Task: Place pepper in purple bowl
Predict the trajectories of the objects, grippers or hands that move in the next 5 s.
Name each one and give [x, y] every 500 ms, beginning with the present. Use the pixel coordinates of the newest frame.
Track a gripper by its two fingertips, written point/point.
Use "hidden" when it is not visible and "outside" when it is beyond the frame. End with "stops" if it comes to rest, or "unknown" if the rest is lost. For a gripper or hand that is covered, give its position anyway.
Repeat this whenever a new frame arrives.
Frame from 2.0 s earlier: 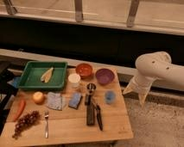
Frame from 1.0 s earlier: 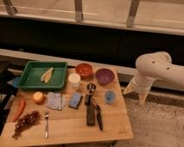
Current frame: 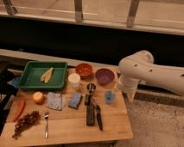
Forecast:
robot's right gripper: [115, 93]/[133, 100] [89, 96]/[108, 100] [74, 99]/[93, 102] [73, 98]/[91, 101] [65, 95]/[83, 97] [56, 92]/[74, 94] [51, 91]/[70, 92] [55, 91]/[74, 91] [47, 89]/[65, 88] [34, 91]/[52, 89] [23, 97]/[42, 93]

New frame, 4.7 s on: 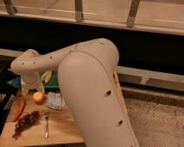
robot's right gripper: [28, 94]/[46, 92] [24, 96]/[42, 93] [20, 97]/[38, 94] [13, 100]/[32, 96] [7, 103]/[26, 99] [7, 103]/[26, 99] [8, 106]/[27, 102] [11, 109]/[29, 105] [14, 109]/[29, 107] [21, 108]/[24, 108] [22, 108]/[24, 108]

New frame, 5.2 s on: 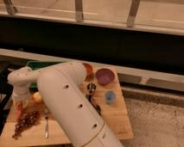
red chili pepper: [20, 109] [19, 101] [34, 95] [44, 92] [55, 88] [66, 85] [83, 80] [87, 79] [91, 77] [99, 75] [102, 75]
robot's right gripper: [23, 107]/[24, 107] [22, 98]/[23, 97] [37, 90]/[38, 90] [47, 88]/[48, 88] [50, 86]/[51, 87] [69, 80]/[70, 81] [88, 76]/[89, 76] [92, 76]/[93, 76] [96, 75]/[97, 75] [103, 73]/[104, 73] [104, 72]/[107, 75]

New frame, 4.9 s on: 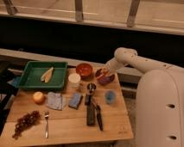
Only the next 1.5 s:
robot's right gripper: [105, 73]/[106, 75] [101, 70]/[110, 78] [102, 68]/[114, 79] [102, 68]/[114, 79]

